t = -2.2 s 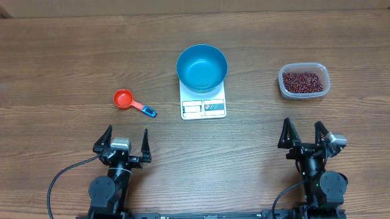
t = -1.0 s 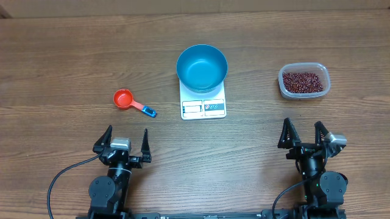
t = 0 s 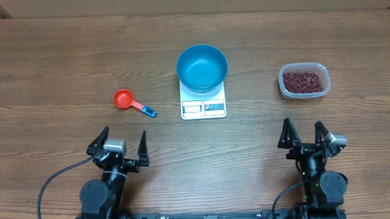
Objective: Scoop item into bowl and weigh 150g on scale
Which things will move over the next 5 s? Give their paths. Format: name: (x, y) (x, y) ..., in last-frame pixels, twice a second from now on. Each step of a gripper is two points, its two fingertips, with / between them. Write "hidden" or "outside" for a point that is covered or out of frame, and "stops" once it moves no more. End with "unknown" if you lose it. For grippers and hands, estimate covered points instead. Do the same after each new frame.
robot's left gripper: (109, 128)/(144, 132) (106, 124)/(142, 127) (109, 111)/(144, 115) (112, 111)/(146, 115) (113, 112)/(147, 115) (113, 112)/(147, 115) (106, 109)/(141, 110) (106, 106)/(140, 102) (109, 109)/(142, 102) (106, 122)/(130, 105) (107, 119)/(121, 101)

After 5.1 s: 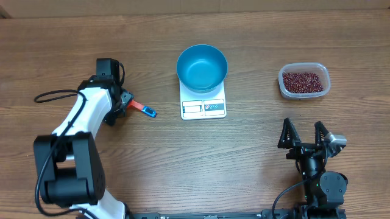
red measuring scoop with blue handle tip: (131, 102) (131, 102) (132, 104) (127, 110) (121, 107) (122, 108) (123, 109) (124, 110) (125, 112) (126, 115) (131, 120)
robot's left gripper: (111, 117)/(123, 101) (120, 109)/(124, 104) (121, 107)/(122, 105) (117, 115)/(117, 115) (107, 111)/(107, 111) (111, 116)/(111, 115) (111, 116)/(111, 116) (113, 117)/(113, 116) (114, 119)/(114, 119) (115, 124)/(115, 123) (121, 126)/(121, 126)
robot's right gripper: (288, 120)/(317, 123) (288, 120)/(317, 122) (288, 120)/(317, 123) (288, 120)/(317, 123) (288, 120)/(317, 123) (282, 121)/(305, 122) (263, 134)/(269, 131) (266, 128)/(273, 131) (244, 116)/(252, 124) (215, 124)/(223, 131) (201, 131)/(212, 135)

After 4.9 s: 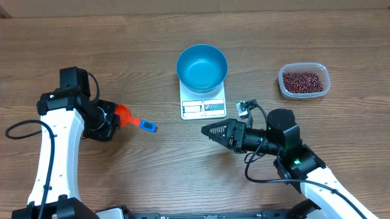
red measuring scoop with blue handle tip: (129, 119) (142, 122) (161, 125) (174, 127) (175, 127) (176, 129) (178, 130) (180, 132) (184, 135) (197, 140) (218, 136)
robot's left gripper: (119, 126)/(119, 126) (132, 128)/(132, 128) (152, 133)/(152, 132) (161, 135)/(161, 134) (163, 136)/(163, 136) (164, 137)/(164, 137) (163, 137)/(164, 136) (156, 145)/(165, 128) (142, 147)/(158, 119) (142, 130)/(167, 110) (155, 104)/(185, 105)
robot's right gripper: (203, 131)/(213, 135) (192, 130)/(205, 134) (176, 130)/(186, 132) (177, 131)/(182, 132) (178, 131)/(182, 132) (180, 131)/(181, 132) (181, 132)/(181, 132) (184, 137)/(184, 137) (188, 139)/(188, 139) (200, 141)/(200, 141) (222, 140)/(222, 140)

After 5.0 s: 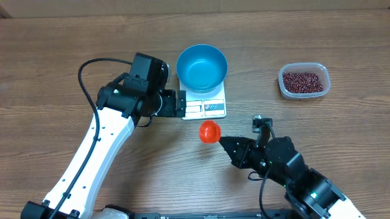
red measuring scoop with blue handle tip: (218, 136) (222, 134) (223, 135) (227, 138) (238, 142) (250, 142) (255, 141) stops
robot's left gripper: (155, 104)/(185, 105) (159, 100)/(188, 105) (156, 105)/(180, 125) (153, 101)/(177, 124) (193, 107)/(193, 108) (213, 111)/(213, 111) (206, 107)/(206, 108) (208, 106)/(208, 106) stops
robot's right gripper: (222, 140)/(222, 140) (227, 139)/(227, 139) (227, 139)/(227, 139) (230, 142)/(230, 142) (238, 146)/(238, 146) (254, 143)/(254, 143) stops

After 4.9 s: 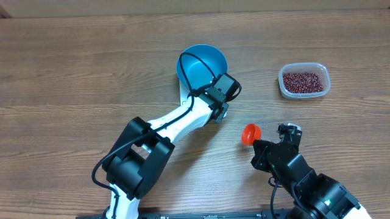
robot's left gripper: (209, 105)/(209, 105) (208, 105)/(208, 105) (205, 109)/(205, 109) (199, 113)/(199, 113) (171, 99)/(202, 117) (167, 100)/(197, 119) (148, 91)/(175, 114) (152, 100)/(173, 129) (134, 95)/(158, 120) stops

